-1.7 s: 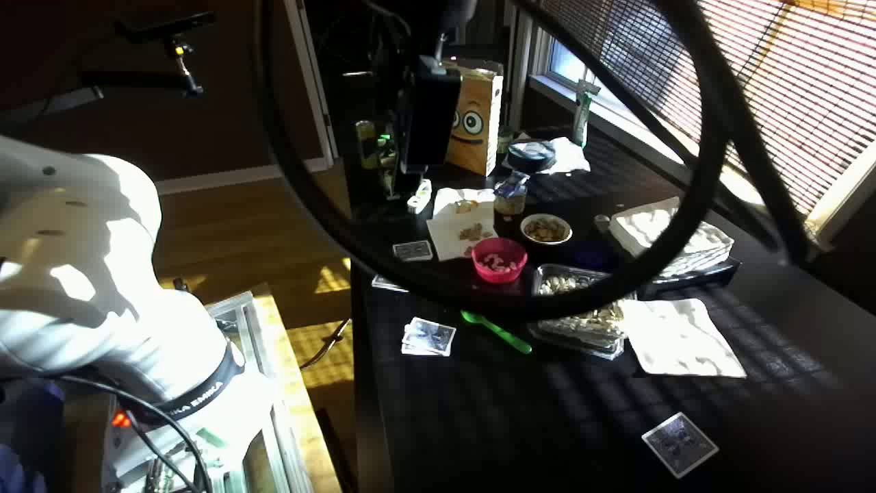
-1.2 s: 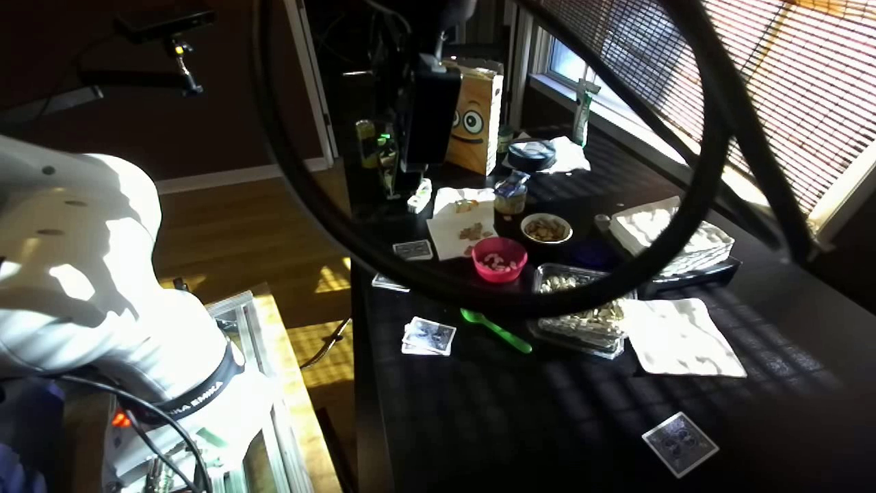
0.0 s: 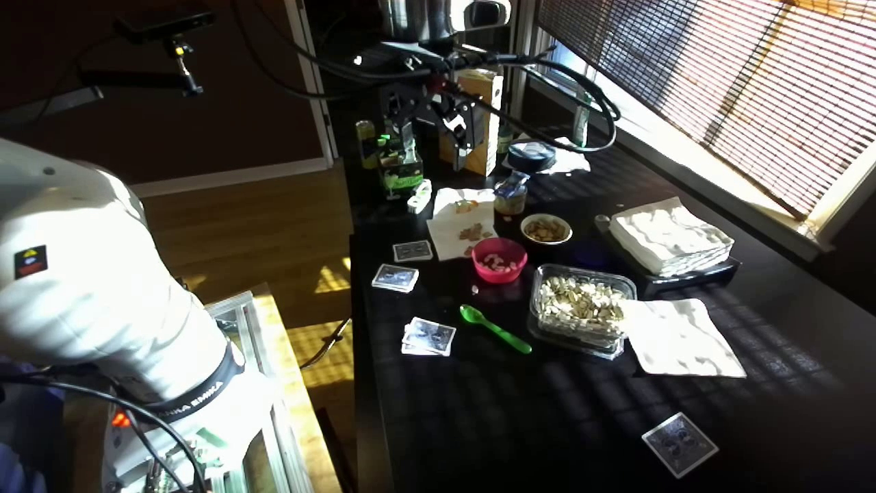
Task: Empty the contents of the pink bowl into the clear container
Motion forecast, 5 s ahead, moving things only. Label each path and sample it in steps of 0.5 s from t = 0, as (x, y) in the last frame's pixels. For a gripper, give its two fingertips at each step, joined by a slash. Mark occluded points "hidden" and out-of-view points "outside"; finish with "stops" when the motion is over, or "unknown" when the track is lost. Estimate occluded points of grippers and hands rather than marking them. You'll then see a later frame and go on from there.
gripper: (461, 167)/(413, 149) (461, 168)/(412, 152) (459, 174)/(412, 169) (458, 195)/(414, 192) (452, 223)/(410, 214) (459, 247)/(419, 238) (475, 263)/(436, 255) (488, 274)/(450, 265) (492, 279)/(454, 269) (493, 279)/(455, 270) (495, 287)/(457, 277)

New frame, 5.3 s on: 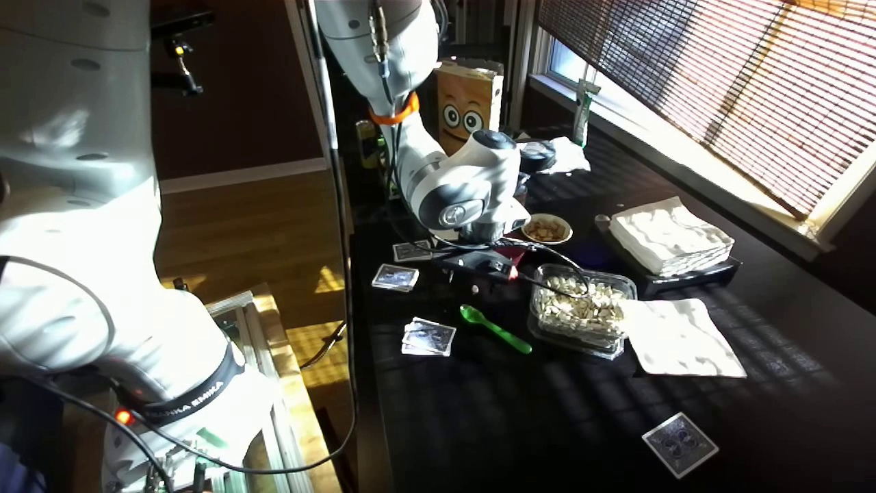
small marshmallow piece: (475, 289) (475, 289) (474, 289) (474, 289) (472, 288) (477, 258) (488, 229) (494, 237) (494, 253) (494, 253) hidden
gripper: (491, 291)/(453, 280) (482, 290)/(462, 284) (477, 286)/(473, 285) (477, 284)/(475, 284) (476, 278)/(474, 277) (479, 258)/(477, 258) (491, 226)/(489, 226) (506, 232)/(489, 231) (527, 245)/(490, 236) (516, 262)/(482, 245) (501, 267)/(484, 256)

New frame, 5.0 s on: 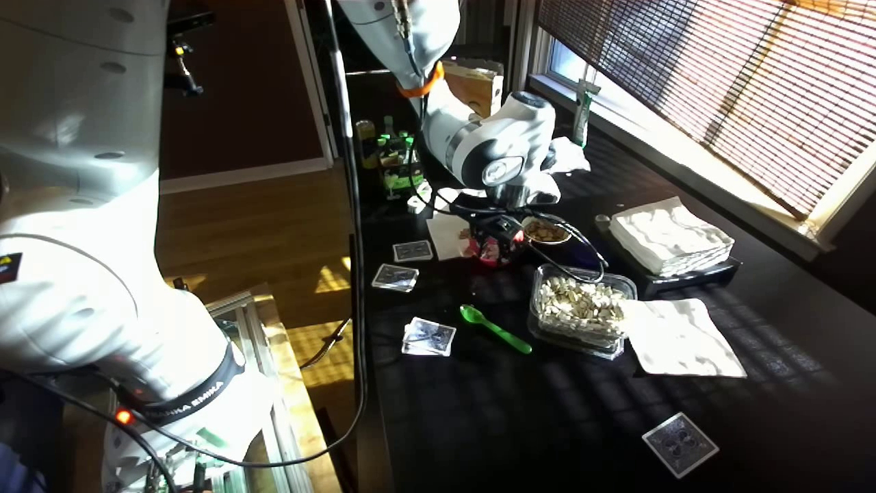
pink bowl: (497, 245) (497, 244) (496, 243) (495, 240) (494, 236) (495, 233) (495, 233) (493, 232) (490, 229) (496, 224) (503, 226)
gripper: (501, 267)/(484, 256) (501, 268)/(484, 257) (503, 267)/(484, 253) (504, 264)/(488, 250) (506, 264)/(490, 249) (510, 260)/(493, 242) (507, 254)/(492, 233) (502, 251)/(497, 244) (502, 245)/(502, 244) (511, 239)/(511, 238) (524, 246)/(523, 244)

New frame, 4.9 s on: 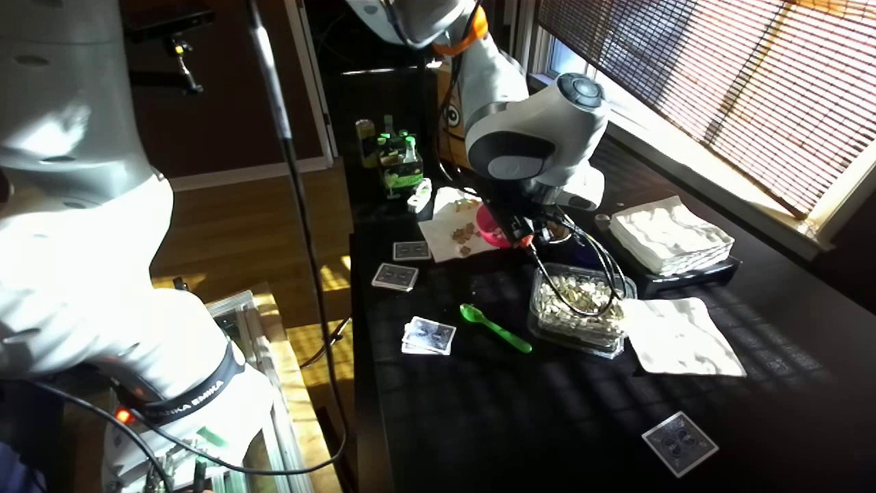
pink bowl: (502, 225) (506, 228) (553, 259) (590, 261) (626, 259) (632, 257) (620, 249) (621, 244) (631, 224) (641, 205) (653, 185)
gripper: (520, 242)/(519, 241) (526, 247)/(525, 246) (567, 276)/(567, 275) (627, 288)/(626, 287) (654, 280)/(652, 279) (656, 270)/(655, 269) (643, 252)/(641, 252) (643, 244)/(642, 244) (646, 233)/(644, 233) (653, 211)/(652, 211) (676, 175)/(674, 175)

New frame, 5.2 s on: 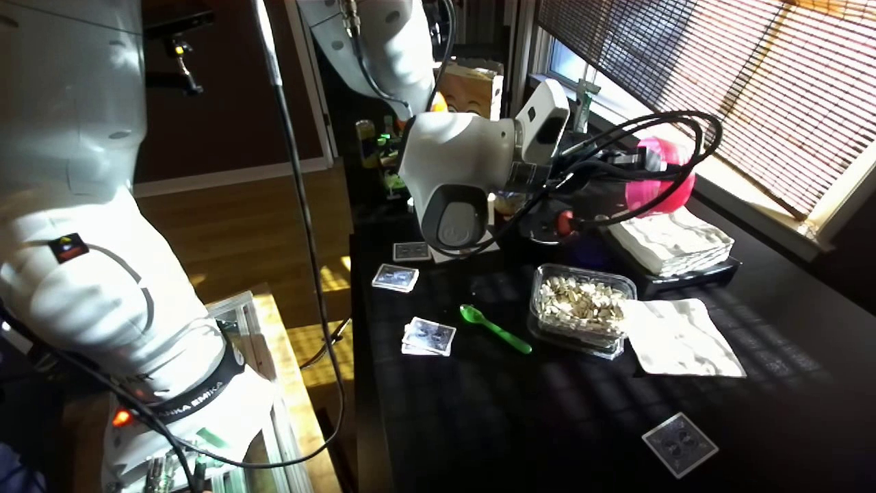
pink bowl: (658, 177) (663, 164) (660, 156) (651, 163) (641, 176) (630, 190) (622, 188) (618, 188) (620, 187) stops
gripper: (676, 171)/(674, 171) (680, 156)/(678, 156) (676, 141)/(675, 142) (660, 153)/(658, 153) (643, 173)/(642, 174) (638, 183)/(637, 183) (630, 168)/(629, 169) (625, 166)/(624, 167) (626, 169)/(625, 170) (624, 151)/(623, 152) (634, 160)/(633, 161)

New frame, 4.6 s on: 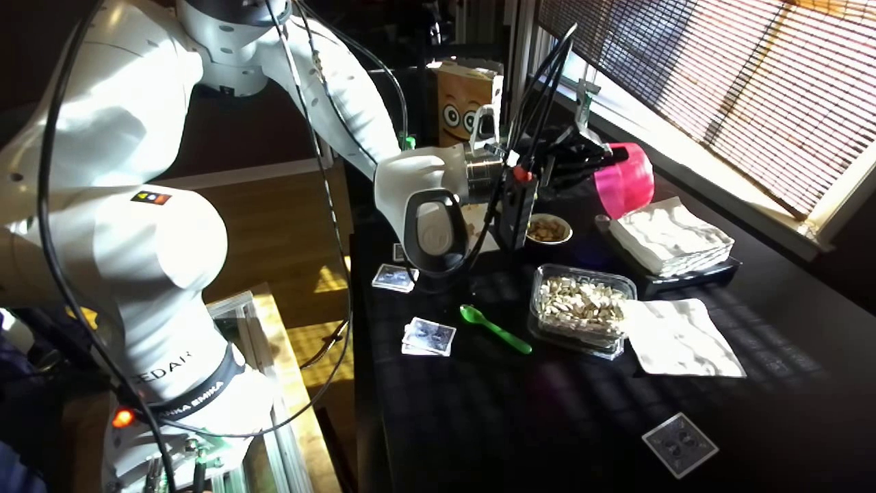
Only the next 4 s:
pink bowl: (623, 179) (625, 183) (627, 187) (595, 205) (558, 224) (511, 236) (474, 254) (473, 292) (478, 329)
gripper: (624, 153)/(623, 154) (636, 161)/(635, 162) (645, 169)/(643, 169) (634, 188)/(632, 188) (590, 220)/(589, 219) (538, 233)/(536, 233) (504, 258)/(502, 257) (510, 299)/(508, 299) (513, 346)/(511, 345)

